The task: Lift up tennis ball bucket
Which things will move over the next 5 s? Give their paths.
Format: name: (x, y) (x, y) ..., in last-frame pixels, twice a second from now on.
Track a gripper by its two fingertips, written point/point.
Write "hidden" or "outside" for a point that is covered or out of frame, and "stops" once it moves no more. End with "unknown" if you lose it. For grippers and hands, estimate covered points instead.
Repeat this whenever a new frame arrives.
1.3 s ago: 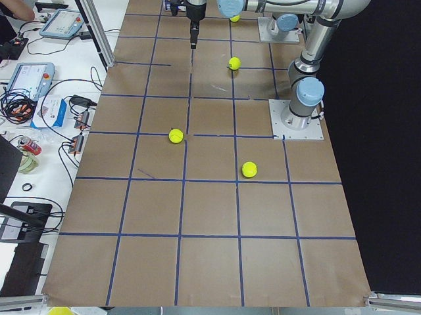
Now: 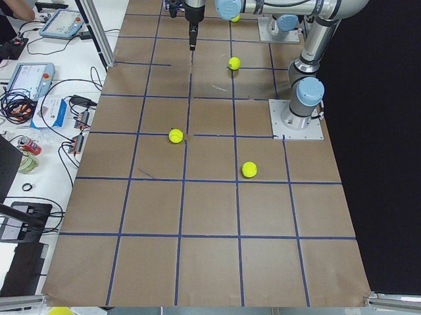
robot's right gripper: outside outside outside outside outside (162, 1)/outside (163, 5)/outside (167, 12)/(170, 5) (167, 11)/(169, 5) (167, 10)/(168, 6) (163, 19)/(162, 14)

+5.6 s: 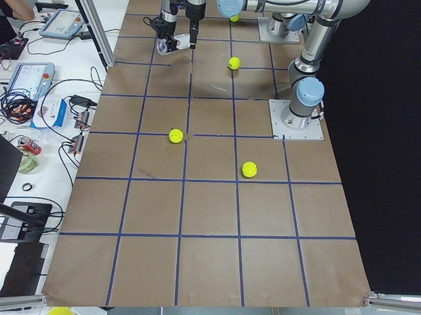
clear tennis ball can: (174, 44) (175, 59) (175, 64) (175, 68) (174, 72) (172, 72) (170, 71) (167, 71) (163, 71) hidden hidden
robot's left gripper: (193, 49)/(194, 36) (193, 49)/(194, 36) (193, 49)/(194, 36) (194, 50)/(195, 37) (194, 52)/(195, 38) (190, 68)/(188, 51) (163, 84)/(161, 66) (148, 94)/(146, 77) (156, 91)/(153, 75) (162, 85)/(159, 72) (163, 69)/(162, 68)
robot's right gripper: (168, 53)/(163, 49) (179, 75)/(171, 72) (190, 84)/(180, 81) (189, 73)/(175, 66) (181, 45)/(168, 37) (186, 21)/(175, 13) (191, 9)/(183, 1) (194, 2)/outside outside outside outside

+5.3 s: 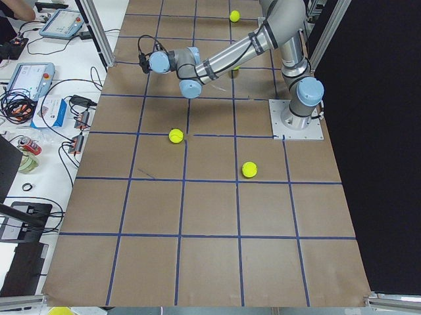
clear tennis ball can: hidden hidden (169, 58) (174, 59) (178, 62) (181, 66) stops
robot's left gripper: (163, 56)/(163, 55) (166, 45)/(166, 44) (169, 45)/(169, 44) (176, 47)/(176, 47) (180, 52)/(181, 51) (177, 51)/(180, 45) (178, 43)/(181, 32) (190, 45)/(191, 32) (193, 47)/(194, 34) stops

